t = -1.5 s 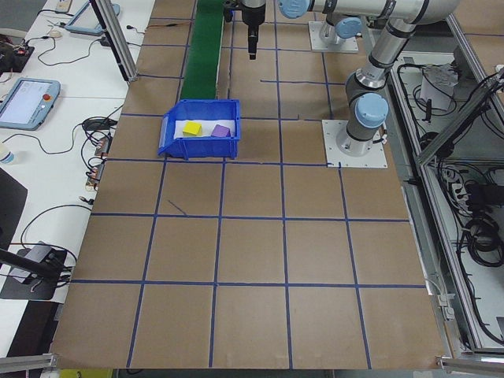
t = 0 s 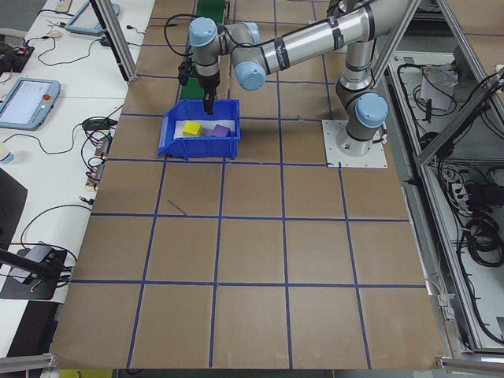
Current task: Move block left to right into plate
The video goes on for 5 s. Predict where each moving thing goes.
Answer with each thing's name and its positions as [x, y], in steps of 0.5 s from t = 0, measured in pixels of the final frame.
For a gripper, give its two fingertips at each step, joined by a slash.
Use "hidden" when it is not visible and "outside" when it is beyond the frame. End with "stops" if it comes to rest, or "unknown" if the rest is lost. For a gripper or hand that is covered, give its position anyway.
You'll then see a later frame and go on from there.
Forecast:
purple block: [221, 133] [221, 133] [221, 133] [221, 133] [221, 133] [220, 131] [216, 123] [212, 105] [208, 87] [205, 73] [204, 79]
right gripper: [210, 115]/[207, 111] [212, 124]/[209, 120] [214, 133]/[210, 129] [213, 135]/[209, 131] [211, 136]/[207, 132] [209, 134]/[206, 130] [208, 124]/[203, 118] [204, 105]/[200, 99] [201, 85]/[197, 79] [197, 70]/[194, 65] [196, 79]/[193, 74]

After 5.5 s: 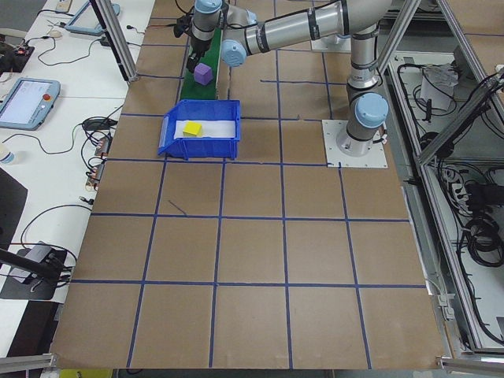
purple block: [203, 74] [204, 70] [204, 65] [204, 60] [205, 55] [205, 52] [206, 48] hidden hidden hidden hidden
yellow block: [192, 131] [192, 131] [192, 131] [192, 131] [192, 127] [193, 103] [194, 79] [196, 72] [197, 75] [199, 77] [200, 73]
right gripper: [191, 72]/[188, 67] [187, 104]/[183, 99] [185, 121]/[182, 116] [186, 130]/[183, 125] [187, 134]/[184, 129] [188, 108]/[185, 103] [189, 83]/[186, 78] [192, 74]/[189, 69] [196, 74]/[193, 69] [200, 75]/[198, 69] [223, 69]/[220, 64]

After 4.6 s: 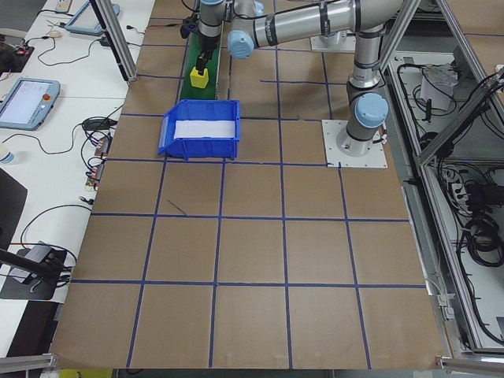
purple block: hidden hidden [209, 27] [210, 23] [210, 19] [211, 15] [210, 12] [209, 11] hidden hidden hidden
yellow block: [199, 77] [200, 72] [201, 67] [202, 63] [202, 58] [203, 54] [203, 49] [204, 45] [205, 41] [205, 37] [206, 32]
right gripper: [201, 75]/[198, 69] [226, 68]/[223, 63] [249, 62]/[247, 57] stops
left gripper: outside outside [212, 9]/[212, 4] [209, 6]/[208, 2] [206, 5]/[205, 1] [204, 7]/[203, 2] [203, 10]/[202, 5] [203, 13]/[202, 8] outside outside outside

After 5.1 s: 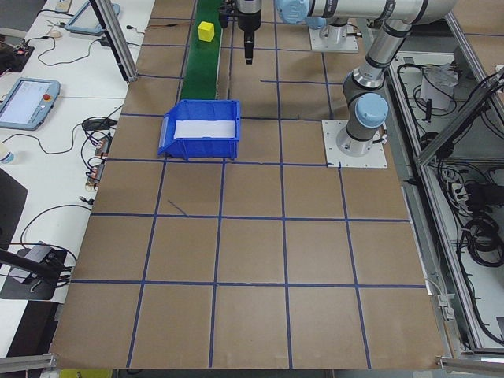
yellow block: [206, 31] [207, 28] [208, 24] [208, 20] [208, 17] [209, 14] [209, 12] [209, 10] [209, 8] hidden hidden

